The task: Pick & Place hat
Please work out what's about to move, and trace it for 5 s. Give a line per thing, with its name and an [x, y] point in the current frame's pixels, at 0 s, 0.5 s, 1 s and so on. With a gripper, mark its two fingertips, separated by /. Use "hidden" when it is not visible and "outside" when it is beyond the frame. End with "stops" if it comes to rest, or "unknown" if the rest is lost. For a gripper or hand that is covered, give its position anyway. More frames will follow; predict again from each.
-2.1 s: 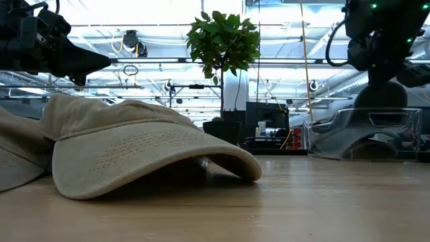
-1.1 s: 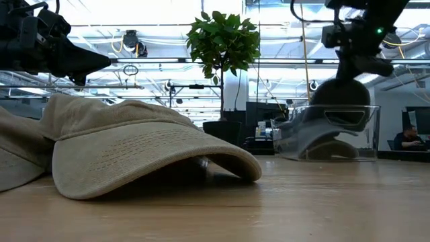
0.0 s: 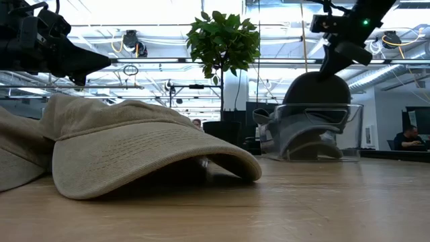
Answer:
dark gray cap: [309, 105] [303, 106] [302, 110] [296, 113] [288, 116] [289, 116] [296, 114] [304, 112] [305, 112] [310, 113] [319, 114]
clear plastic bin: [311, 132] [299, 132] [299, 132] [289, 132] [273, 132] [273, 132] [286, 132] [306, 132] [306, 132] [310, 133] [317, 134]
gray cap: [301, 140] [292, 141] [292, 141] [284, 141] [273, 141] [273, 141] [282, 140] [296, 139] [297, 139] [301, 139] [307, 139]
robot's right gripper: [316, 88]/[315, 87] [312, 86]/[307, 86] [305, 84]/[301, 81] [311, 112]/[311, 112] [286, 93]/[286, 93] [250, 106]/[249, 105] [287, 136]/[287, 136] [293, 113]/[293, 113] [257, 129]/[257, 129] [259, 130]/[259, 130] [261, 127]/[261, 127]

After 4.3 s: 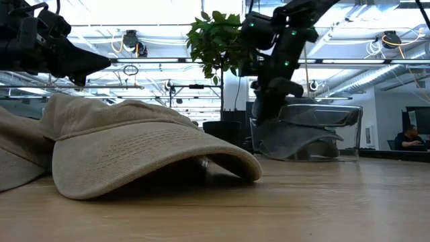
dark gray cap: [305, 112] [318, 114] stops
clear plastic bin: [306, 132] [316, 134] stops
gray cap: [297, 139] [306, 139] stops
robot's left gripper: [110, 62]/[108, 59] [111, 62]/[108, 59] [111, 62]/[108, 59] [111, 62]/[108, 59] [111, 62]/[108, 59] [110, 62]/[108, 59] [111, 62]/[108, 59] [111, 62]/[108, 59] [110, 49]/[108, 46] [114, 56]/[113, 52] [138, 85]/[144, 78]
robot's right gripper: [256, 132]/[256, 132] [263, 131]/[263, 131] [272, 131]/[272, 131] [256, 74]/[256, 74] [301, 72]/[301, 72] [320, 70]/[320, 70] [327, 77]/[327, 77] [325, 87]/[325, 87] stops

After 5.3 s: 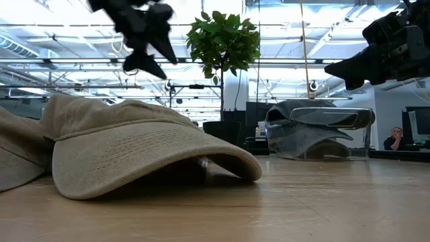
tan cap: hidden hidden hidden hidden hidden [171, 86] [166, 65] [155, 56] [127, 81] [105, 105] [102, 112]
robot's left gripper: [168, 79]/[177, 64] [160, 123]/[163, 119] [171, 131]/[176, 128] [171, 131]/[176, 128] [174, 130]/[174, 129] [167, 95]/[167, 95] [164, 43]/[164, 43] [156, 38]/[156, 38] [132, 66]/[132, 66] [102, 82]/[102, 82] [112, 90]/[112, 90]

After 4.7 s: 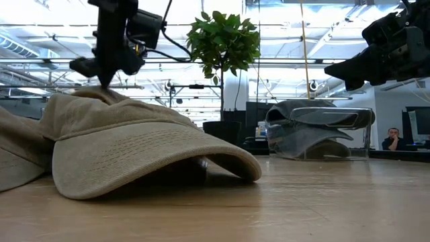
robot's left gripper: [105, 89]/[105, 89] [112, 90]/[112, 90] [103, 99]/[103, 99] [100, 108]/[100, 108] [97, 110]/[96, 111] [97, 104]/[96, 109] [98, 100]/[100, 101] [113, 123]/[113, 123] [103, 139]/[103, 139] [114, 101]/[115, 101] [95, 122]/[96, 122]

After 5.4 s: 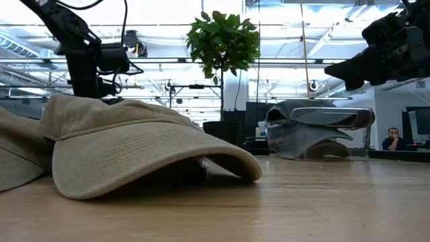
robot's left gripper: [93, 136]/[94, 136] [109, 123]/[109, 123] [126, 69]/[126, 69] [57, 20]/[57, 20] outside outside outside outside outside outside outside

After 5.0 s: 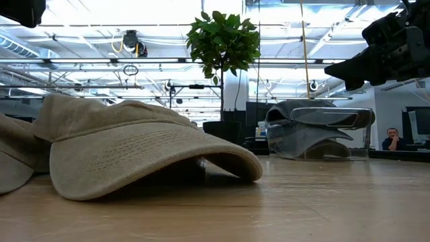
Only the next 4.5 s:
tan cap: [17, 151] [15, 152] [14, 149] [13, 146] [32, 87] [73, 38] hidden hidden [165, 20] [137, 48]
robot's left gripper: outside outside outside outside outside outside outside outside [160, 1]/[160, 1] [140, 23]/[140, 23]

